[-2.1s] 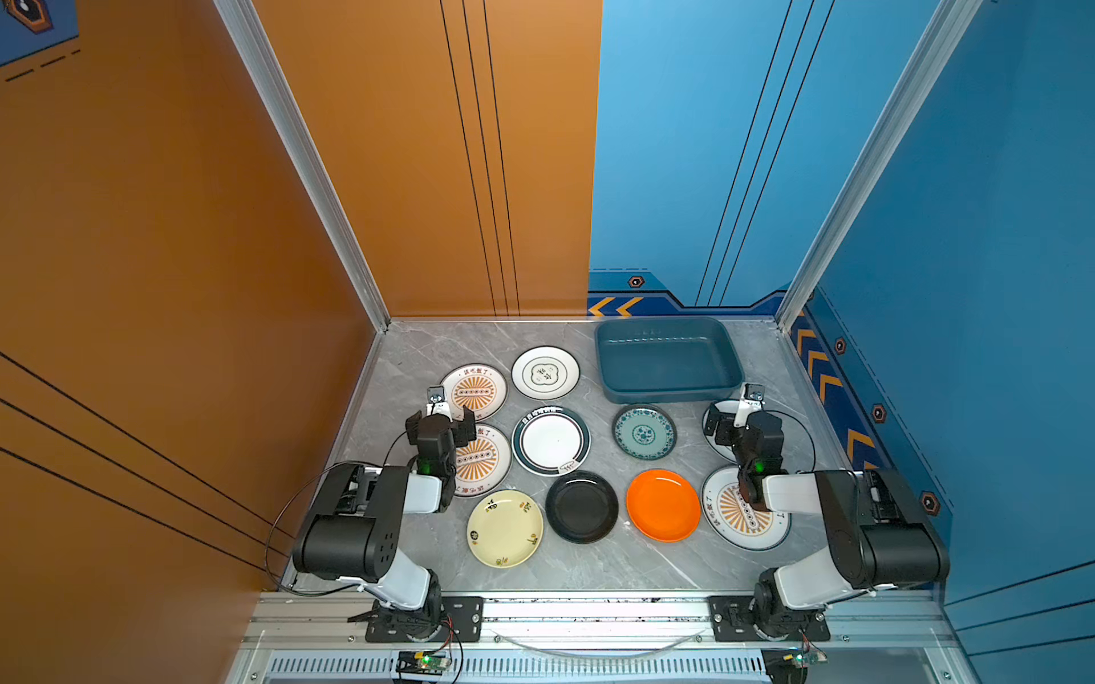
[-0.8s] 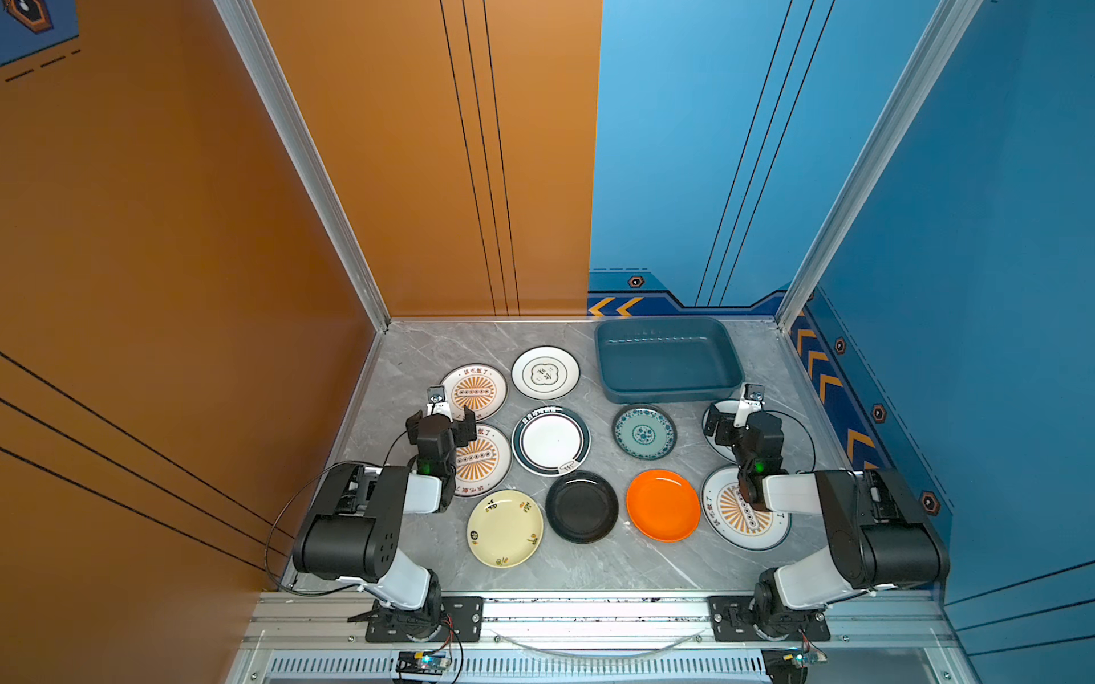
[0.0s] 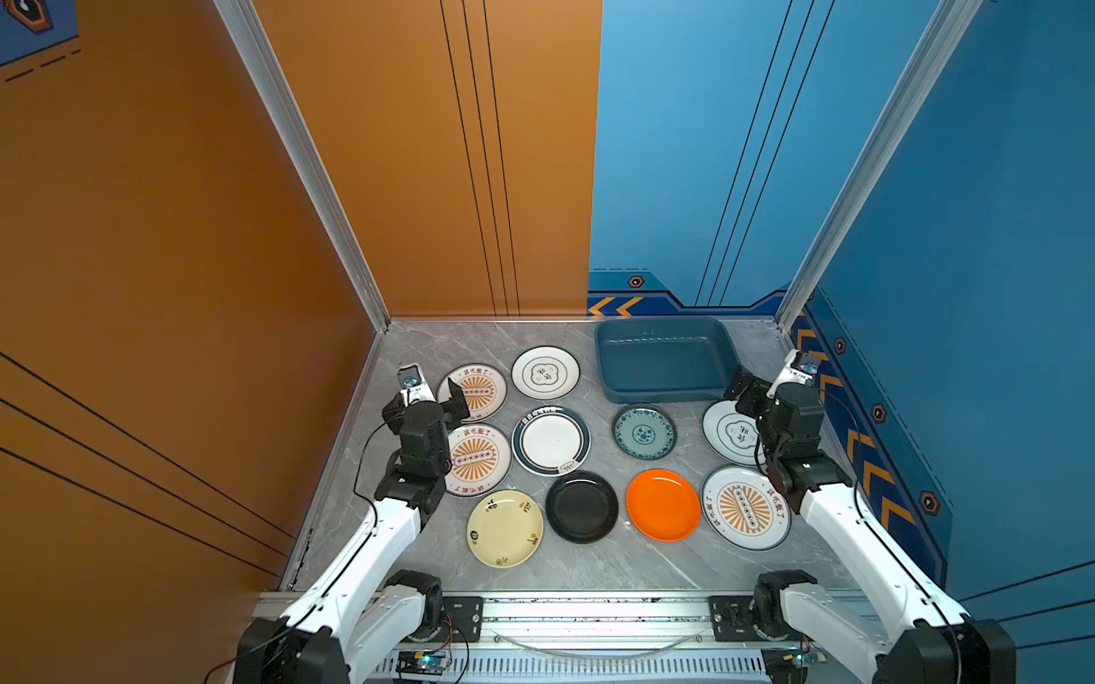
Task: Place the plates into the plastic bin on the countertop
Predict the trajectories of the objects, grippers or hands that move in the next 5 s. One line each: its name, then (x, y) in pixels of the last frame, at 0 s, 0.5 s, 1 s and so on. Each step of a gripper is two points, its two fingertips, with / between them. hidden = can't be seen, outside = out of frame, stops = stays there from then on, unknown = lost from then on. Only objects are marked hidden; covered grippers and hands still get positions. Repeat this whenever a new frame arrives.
white plate with orange sunburst: (472, 458) (472, 458) (472, 458) (472, 458) (472, 458) (475, 455) (481, 455) (490, 460) (504, 439) (542, 429) (565, 421)
robot's left gripper: (403, 395)/(450, 382) (411, 485)/(445, 453) (433, 515)/(459, 479) (437, 499)/(457, 467) (444, 484)/(453, 467) (451, 474)/(451, 473) (451, 477)/(452, 476) (459, 483)/(460, 481) (465, 472)/(465, 471) (509, 434)/(510, 433) (529, 424)/(531, 423)
robot's right gripper: (739, 368)/(783, 385) (705, 404)/(744, 420) (681, 412)/(719, 426) (674, 417)/(712, 431) (669, 417)/(707, 430) (665, 417)/(703, 430) (658, 420)/(695, 432) (645, 420)/(679, 430) (619, 429)/(647, 436) (588, 415)/(612, 422) (585, 418)/(598, 422)

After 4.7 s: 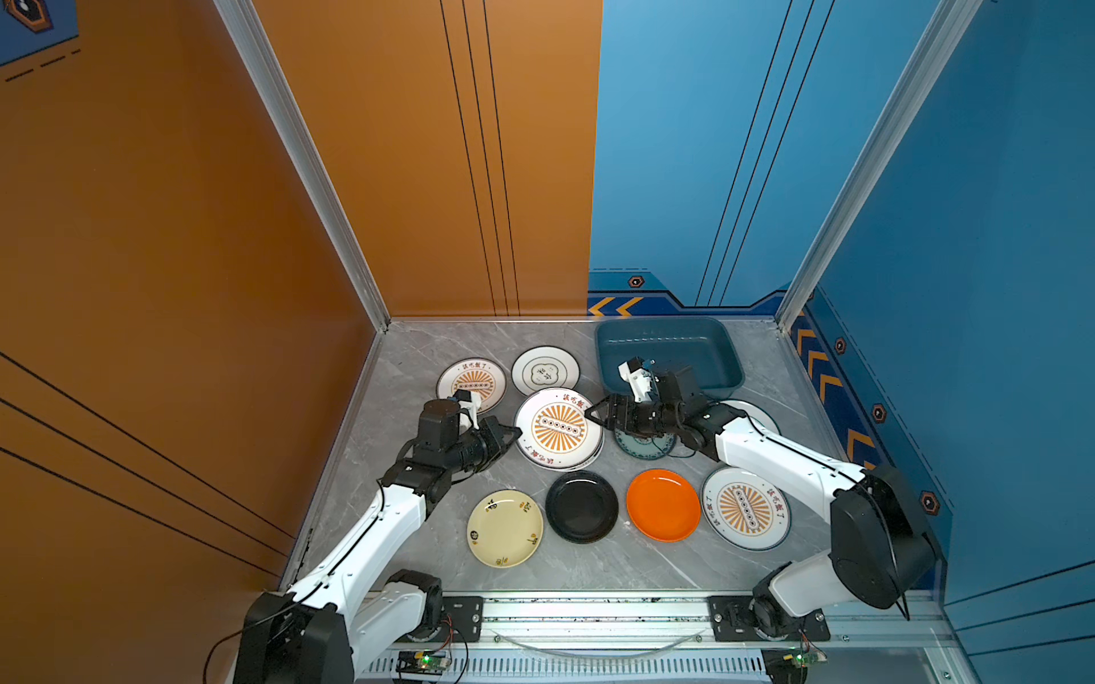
white plate with orange sunburst: (559, 427) (568, 418) (575, 411) (597, 395) (625, 374) (645, 361) (637, 360) stops
robot's left gripper: (519, 432)/(520, 431) (534, 419)/(535, 418) (538, 416)/(540, 415) (528, 430)/(556, 416) (510, 443)/(542, 430) (506, 449)/(539, 437) (503, 452)/(537, 440) (503, 455)/(537, 443) (504, 460)/(537, 447) (516, 445)/(541, 434) (528, 433)/(544, 425)
robot's right gripper: (586, 414)/(607, 421) (587, 421)/(596, 424) (592, 414)/(596, 416) (613, 394)/(615, 395) (661, 342)/(662, 343) (658, 363)/(659, 365) (648, 361)/(653, 367) (643, 356)/(659, 368) (659, 361)/(681, 366) (682, 349)/(705, 357) (682, 395)/(703, 404)

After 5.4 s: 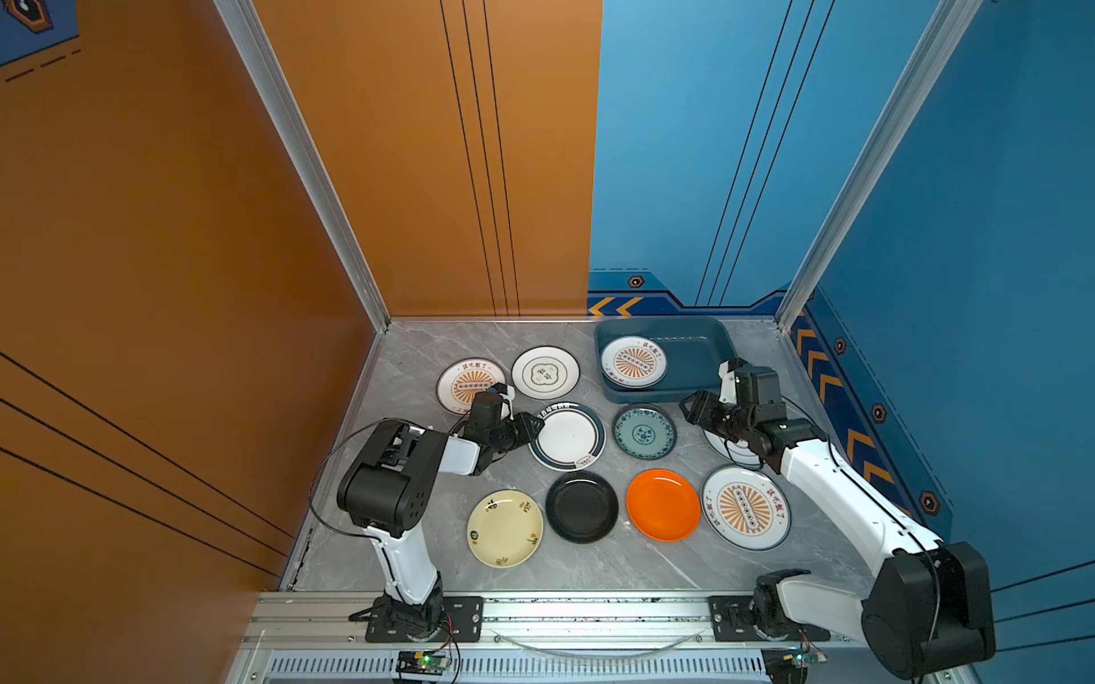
white plate with dark green rim: (566, 436) (568, 436) (566, 438) (552, 434) (545, 428) (547, 426) (547, 426) (567, 413) (600, 391) (633, 369) (644, 360)
robot's left gripper: (534, 429)/(544, 425) (537, 432)/(540, 430) (535, 436)/(537, 434) (514, 434)/(516, 433) (506, 423)/(507, 422) (509, 423)/(510, 422) (509, 426)/(511, 425) (505, 434)/(515, 427) (470, 443)/(500, 424) (446, 458)/(474, 431) (438, 458)/(463, 429)
robot's right gripper: (681, 404)/(702, 413) (682, 412)/(702, 422) (665, 418)/(685, 427) (637, 426)/(655, 432) (604, 430)/(619, 436) (570, 424)/(583, 430) (565, 422)/(569, 425) (567, 418)/(568, 419) (624, 354)/(626, 356) (670, 344)/(671, 345) (665, 348)/(666, 350)

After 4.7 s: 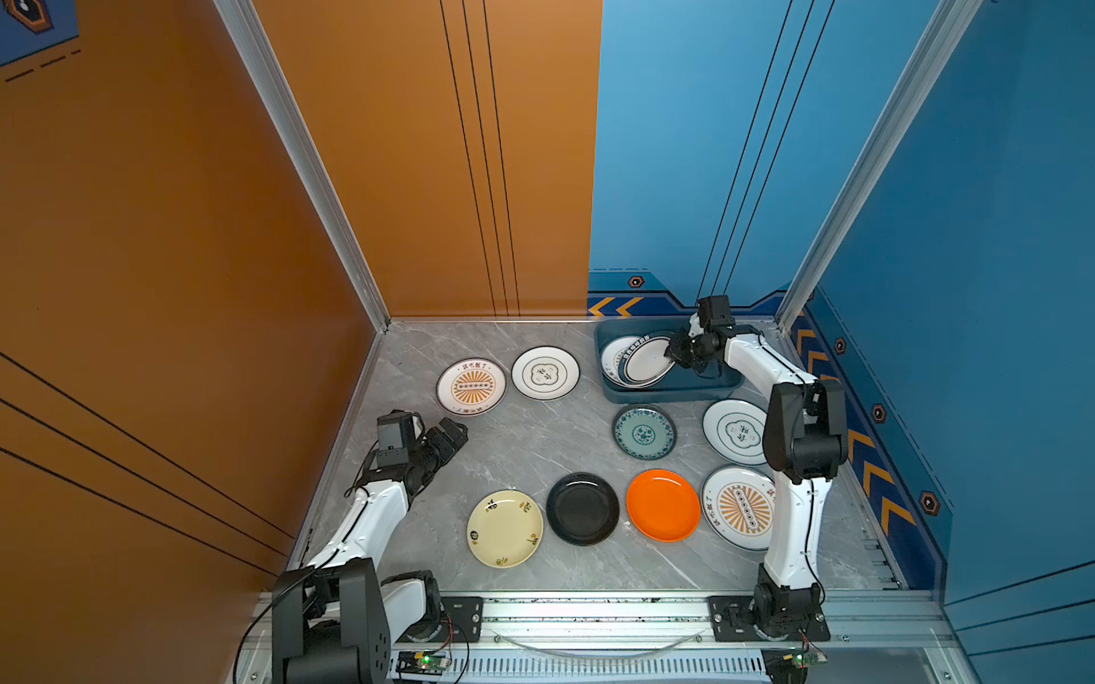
white plate with orange sunburst: (471, 386) (471, 386) (471, 386) (471, 386) (471, 386) (473, 385) (475, 384) (476, 387) (486, 397) (507, 409) (528, 422)
robot's left gripper: (440, 457)/(465, 428) (438, 458)/(463, 429) (438, 460)/(463, 429) (440, 448)/(460, 417) (445, 417)/(456, 396) (451, 409)/(458, 394) (456, 409)/(458, 403) (457, 408)/(458, 406) (452, 419)/(453, 417) (469, 426)/(470, 424) (497, 439)/(498, 437)
robot's right gripper: (667, 353)/(668, 355) (664, 349)/(669, 352) (662, 356)/(674, 361) (671, 361)/(686, 366) (678, 383)/(692, 389) (676, 389)/(690, 396) (676, 395)/(690, 402) (670, 395)/(684, 401) (647, 395)/(665, 402) (607, 402)/(622, 409) (591, 403)/(604, 410)

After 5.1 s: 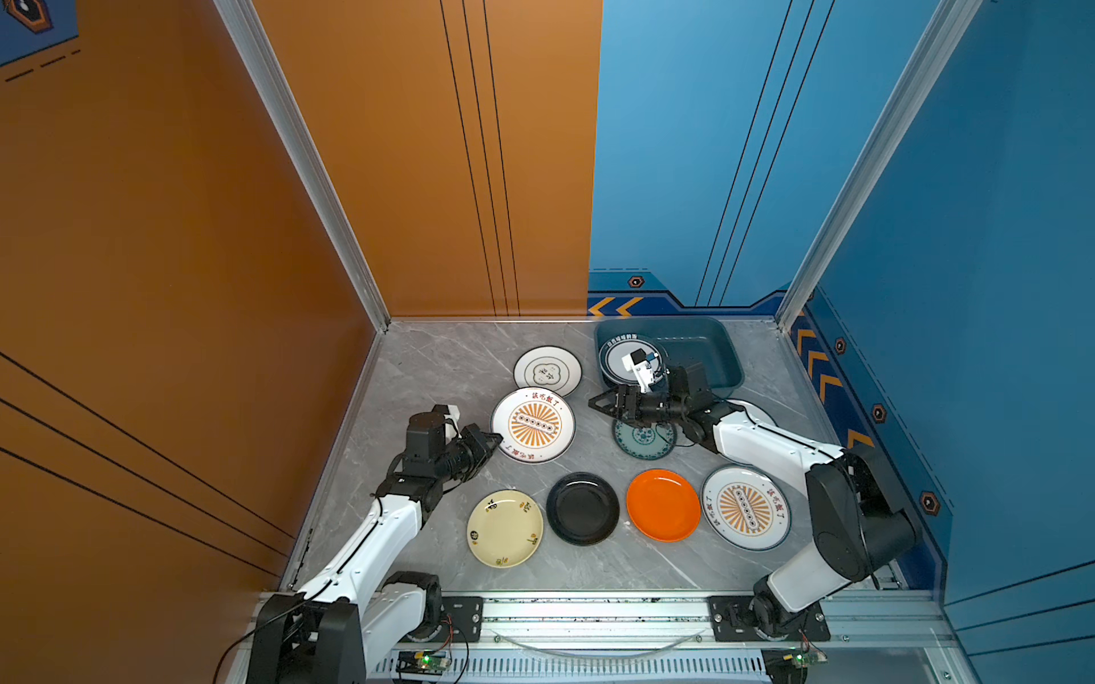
white plate with orange sunburst: (532, 424) (553, 419) (566, 412) (568, 407) (615, 370) (658, 348) (655, 361) (644, 361) (633, 357) stops
robot's left gripper: (500, 439)/(501, 437) (518, 431)/(519, 430) (534, 424)/(535, 422) (536, 430)/(543, 423) (522, 431)/(548, 412) (511, 439)/(538, 417) (503, 437)/(529, 414) (501, 437)/(527, 413) (501, 437)/(526, 413) (505, 432)/(528, 408) (510, 413)/(529, 392)
robot's right gripper: (590, 403)/(603, 410) (581, 413)/(594, 420) (579, 415)/(585, 418) (583, 407)/(585, 408) (634, 367)/(635, 369) (674, 356)/(676, 358) (670, 362)/(672, 364) (663, 365)/(672, 371) (657, 359)/(670, 366) (673, 359)/(688, 365) (686, 393)/(701, 399)

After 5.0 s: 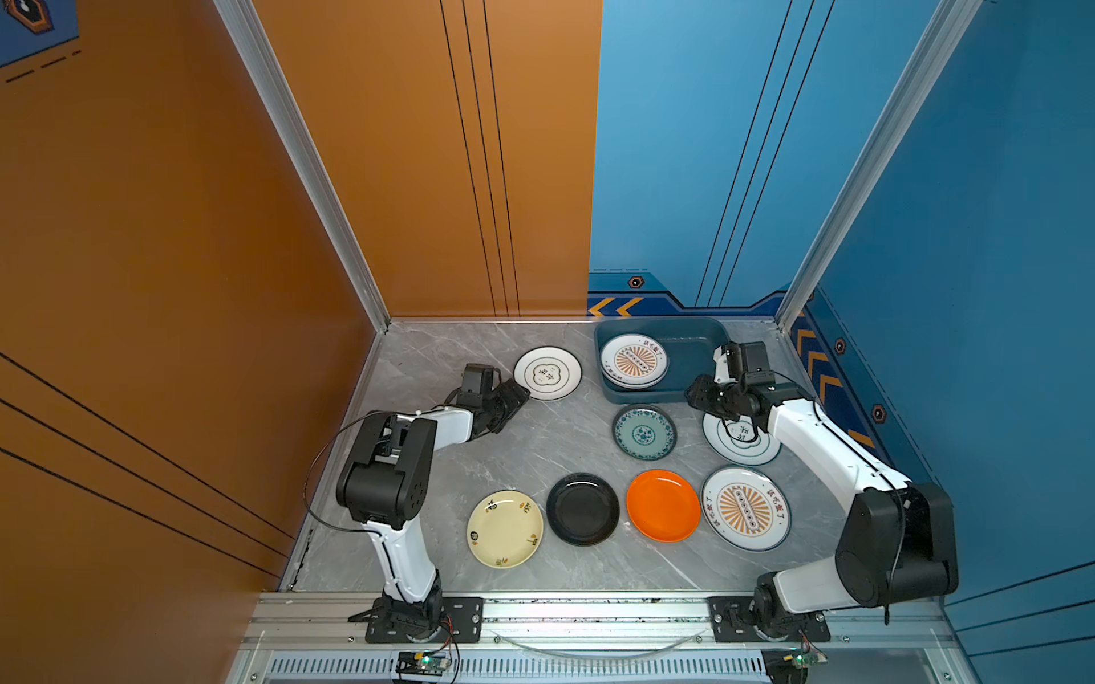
white plate with thin dark rings: (547, 373) (547, 373) (549, 371) (550, 373) (547, 389) (554, 398) (570, 407) (582, 412) (589, 410) (593, 406) (606, 392)
robot's left gripper: (510, 413)/(529, 392) (520, 394)/(529, 382) (525, 388)/(529, 383) (524, 388)/(526, 386) (516, 400)/(517, 399) (521, 407)/(522, 405) (535, 413)/(537, 412) (547, 416)/(548, 415) (555, 412)/(557, 412) (555, 412)/(556, 411) (545, 421)/(572, 408)
robot's right gripper: (686, 393)/(701, 399) (685, 400)/(700, 407) (685, 399)/(700, 406) (683, 398)/(697, 405) (664, 389)/(681, 399) (631, 393)/(648, 404) (617, 397)/(630, 406) (607, 405)/(616, 412) (604, 411)/(606, 414) (604, 407)/(606, 409) (631, 381)/(632, 383)

